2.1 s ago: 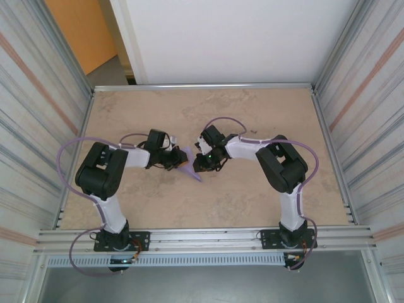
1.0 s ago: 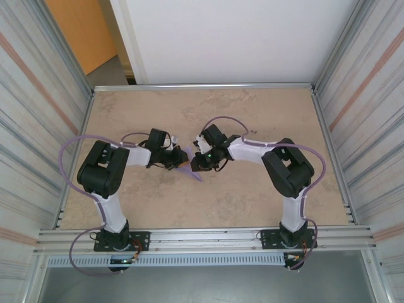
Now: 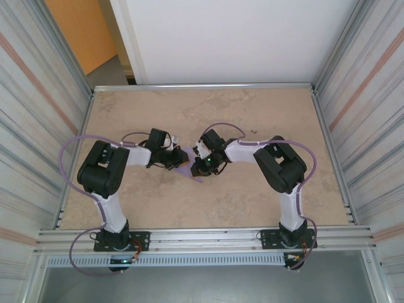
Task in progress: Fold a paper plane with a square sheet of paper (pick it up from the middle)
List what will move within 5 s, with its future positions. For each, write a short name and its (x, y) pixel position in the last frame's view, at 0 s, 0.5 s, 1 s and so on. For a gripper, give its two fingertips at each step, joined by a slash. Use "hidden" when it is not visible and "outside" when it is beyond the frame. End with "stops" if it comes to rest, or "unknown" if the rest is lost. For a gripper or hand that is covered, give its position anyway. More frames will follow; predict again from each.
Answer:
robot's right gripper: (192, 175)/(193, 175) (194, 177)/(196, 177) (196, 179)/(197, 179) (198, 181)/(199, 181) (198, 176)/(200, 176) (191, 171)/(191, 171) (194, 175)/(194, 175) (202, 184)/(202, 184) (202, 177)/(203, 177) (197, 179)/(197, 179) (197, 179)/(197, 179)

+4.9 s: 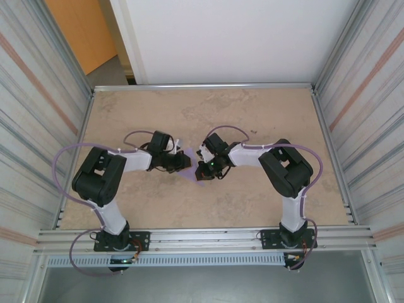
purple folded paper: (189, 163) (189, 162) (189, 162) (190, 161) (191, 161) (191, 161) (189, 152) (187, 143) (186, 138) (184, 135) (174, 138)
robot's left gripper: (191, 165)/(192, 165) (193, 165)/(194, 165) (179, 151)/(180, 151) (168, 143)/(170, 141) (157, 146)/(164, 142) (156, 159)/(163, 153) (159, 155)/(165, 149) (181, 147)/(187, 143) (187, 140)/(190, 138) (188, 139)/(189, 139) (180, 140)/(180, 140)
robot's right gripper: (197, 179)/(197, 179) (198, 178)/(198, 178) (199, 176)/(200, 176) (199, 174)/(201, 174) (198, 151)/(204, 152) (194, 157)/(198, 157) (193, 151)/(193, 151) (189, 132)/(189, 132) (190, 130)/(190, 130) (190, 129)/(191, 129) (210, 121)/(216, 123)

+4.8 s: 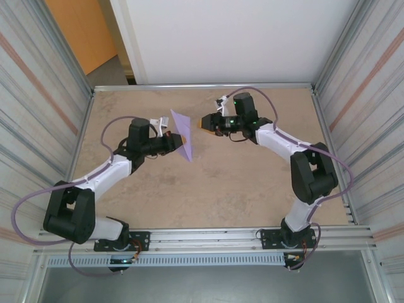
purple folded paper: (182, 135) (160, 142) (163, 144) (170, 150) (176, 157) (177, 157) (176, 156) (177, 157) (187, 159) stops
robot's left gripper: (185, 141)/(185, 140) (170, 145)/(170, 145) (163, 155)/(163, 155) (171, 161)/(173, 162) (185, 164)/(191, 167) (189, 166)/(198, 167) (172, 158)/(180, 156) (173, 161)/(178, 158) (183, 164)/(186, 162) stops
robot's right gripper: (198, 125)/(202, 127) (219, 125)/(226, 127) (228, 131)/(235, 134) (230, 134)/(237, 137) (231, 133)/(239, 137) (232, 133)/(241, 138) (224, 138)/(232, 143) (211, 147)/(219, 152) (198, 159)/(204, 164) (196, 162)/(202, 166) (194, 162)/(198, 166)

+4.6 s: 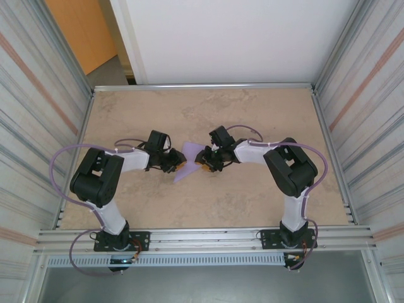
purple folded paper: (190, 160) (190, 159) (189, 159) (190, 158) (192, 157) (194, 155) (198, 158) (200, 160) stops
robot's left gripper: (184, 164)/(186, 162) (184, 164)/(186, 162) (182, 164)/(186, 160) (179, 167)/(189, 168) (186, 167)/(195, 173) (189, 166)/(194, 170) (193, 170)/(194, 171) (197, 172)/(198, 172) (199, 172)/(200, 172) stops
robot's right gripper: (196, 162)/(202, 166) (193, 162)/(197, 165) (194, 161)/(195, 162) (196, 159)/(196, 159) (198, 158)/(198, 158) (199, 157)/(199, 157) (207, 149)/(212, 156) (217, 148)/(224, 154) (209, 154)/(219, 158) (203, 157)/(213, 159) (203, 158)/(214, 160)

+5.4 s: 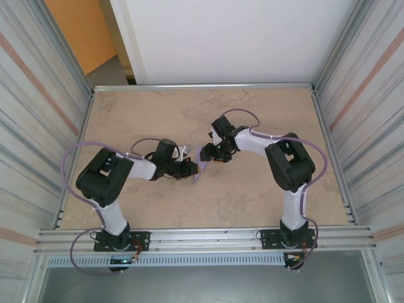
robot's left gripper: (200, 171)/(200, 171) (197, 173)/(200, 172) (191, 174)/(199, 173) stops
robot's right gripper: (203, 160)/(214, 160) (203, 160)/(214, 160) (203, 160)/(214, 161) (203, 160)/(214, 161) (203, 160)/(214, 161) (203, 160)/(214, 161) (203, 159)/(214, 160) (204, 154)/(211, 155) (197, 160)/(200, 161) stops

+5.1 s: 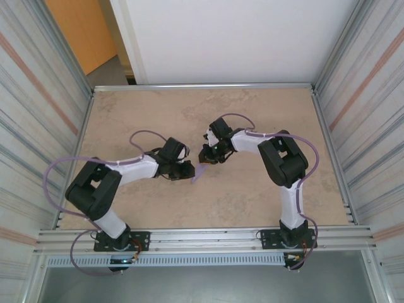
robot's left gripper: (191, 174)/(194, 174) (199, 172)/(200, 171) (202, 173)/(203, 173) (202, 174)/(203, 174) (196, 182)/(196, 182) (187, 188)/(187, 188) (199, 170)/(200, 170) (199, 174)/(200, 174) stops
robot's right gripper: (200, 162)/(202, 162) (200, 162)/(202, 162) (201, 162)/(202, 162) (201, 162)/(202, 162) (201, 163)/(202, 163) (201, 163)/(202, 163) (201, 163)/(202, 163) (203, 160)/(204, 160) (199, 163)/(201, 163) (204, 162)/(206, 162) (221, 149)/(223, 150)

